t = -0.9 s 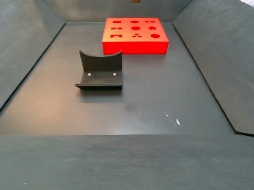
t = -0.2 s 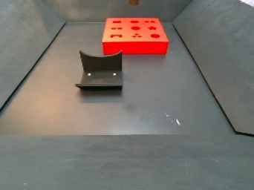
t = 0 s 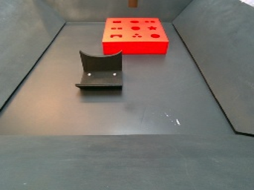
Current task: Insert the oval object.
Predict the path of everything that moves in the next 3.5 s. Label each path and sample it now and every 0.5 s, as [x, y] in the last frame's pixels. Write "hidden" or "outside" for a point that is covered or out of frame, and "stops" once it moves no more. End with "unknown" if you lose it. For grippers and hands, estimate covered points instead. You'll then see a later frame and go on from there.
brown oval peg: [133, 4] [130, 5] [131, 7] [132, 9] [134, 10] stops

